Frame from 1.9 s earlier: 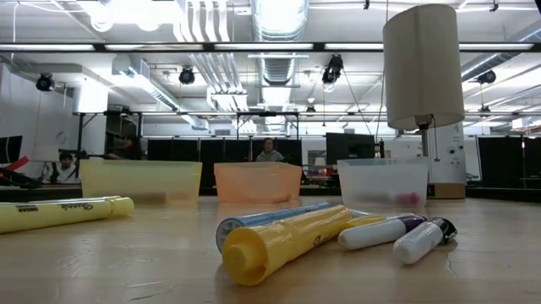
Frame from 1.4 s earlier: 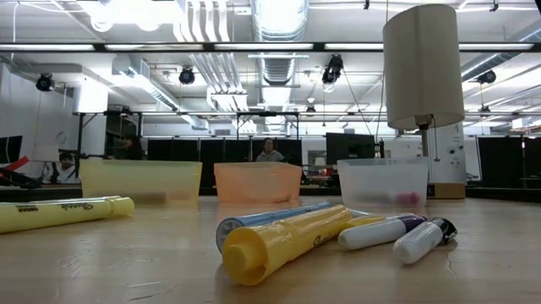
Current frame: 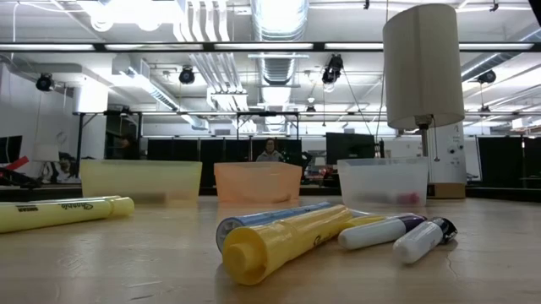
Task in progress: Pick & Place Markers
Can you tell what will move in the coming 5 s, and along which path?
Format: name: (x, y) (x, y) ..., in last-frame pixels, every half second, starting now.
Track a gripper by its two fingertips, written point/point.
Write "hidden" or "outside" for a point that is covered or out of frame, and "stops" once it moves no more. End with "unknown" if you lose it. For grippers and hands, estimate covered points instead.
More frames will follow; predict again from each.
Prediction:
pink highlighter: hidden hidden hidden hidden hidden (248, 4) hidden hidden hidden hidden (161, 25)
robot's left gripper: outside outside outside outside outside (155, 26)/(149, 7) (172, 3)/outside outside outside outside (152, 40)/(153, 37)

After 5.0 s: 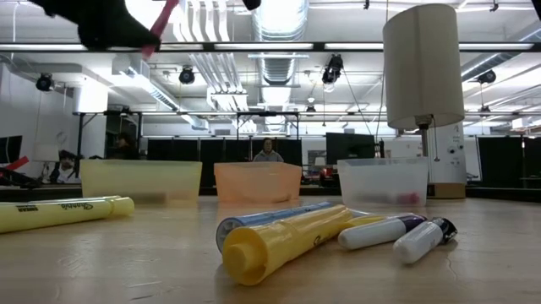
pink highlighter: (161, 25) (138, 112) (148, 156) (153, 184) (161, 196) stops
robot's left gripper: (152, 40)/(153, 37) (122, 118)/(124, 118) (120, 160)/(121, 160) (124, 168)/(128, 170) (167, 107)/(171, 97) outside outside outside outside outside outside
robot's right gripper: outside outside outside outside outside/(214, 23) (220, 23)/(220, 57) (184, 4)/(183, 28) (151, 94)/(152, 101) (150, 131)/(148, 132) (288, 170)/(248, 171) (295, 187)/(256, 186)

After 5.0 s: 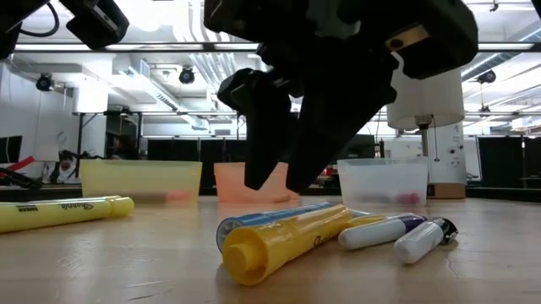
blue highlighter: (276, 224) (275, 226) (264, 226) (250, 224) (251, 224) (254, 224) (260, 224) (257, 223) (253, 221) stops
orange-yellow highlighter: (287, 241) (294, 240) (300, 240) stops
purple-capped marker: (382, 231) (389, 233) (395, 234) stops
robot's right gripper: (295, 187)/(256, 186) (299, 201)/(260, 197) (286, 215)/(250, 206) (278, 217)/(248, 208) (280, 220)/(250, 211) (286, 223)/(256, 214) (296, 231)/(264, 221) (289, 229)/(260, 221) (284, 227)/(269, 224) stops

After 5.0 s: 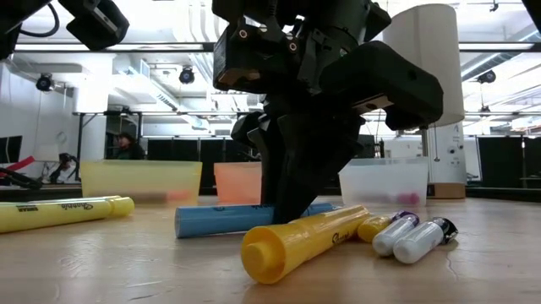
blue highlighter: (252, 219) (252, 219) (246, 205) (236, 181) (226, 158) (230, 155) (238, 158) (249, 127) (244, 100) (242, 70) (239, 40)
robot's right gripper: (281, 226)/(271, 224) (281, 226)/(271, 224) (280, 226)/(271, 224) (246, 173)/(239, 174) (247, 160)/(241, 162) (259, 165)/(253, 167) (260, 166)/(253, 168) (267, 137)/(262, 139) (259, 106)/(256, 108) (232, 96)/(231, 97) (245, 45)/(246, 50)

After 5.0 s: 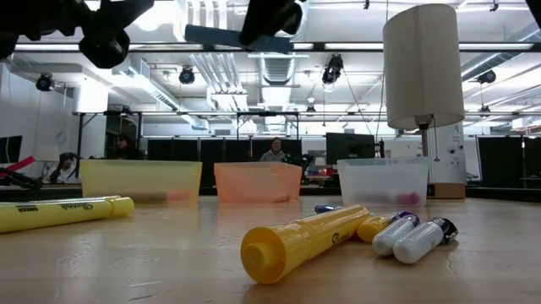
blue highlighter: (239, 40) (227, 31) (213, 17) (204, 9) (201, 9) (190, 36) (171, 79) (157, 131) (150, 167) (142, 190) (142, 195)
robot's left gripper: outside outside (162, 23)/(157, 3) (173, 6)/outside (178, 0)/outside outside (155, 58)/(157, 55) (144, 110)/(146, 108) (140, 144)/(145, 140) (146, 138)/(155, 128) (168, 64)/(166, 43)
robot's right gripper: (245, 45)/(246, 50) (232, 39)/(235, 43) (219, 28)/(223, 30) (201, 12)/(205, 16) (201, 15)/(205, 19) (202, 19)/(208, 25) (227, 32)/(233, 39) (228, 36)/(236, 44) (229, 40)/(237, 47) (225, 59)/(234, 64) (256, 92)/(252, 104)

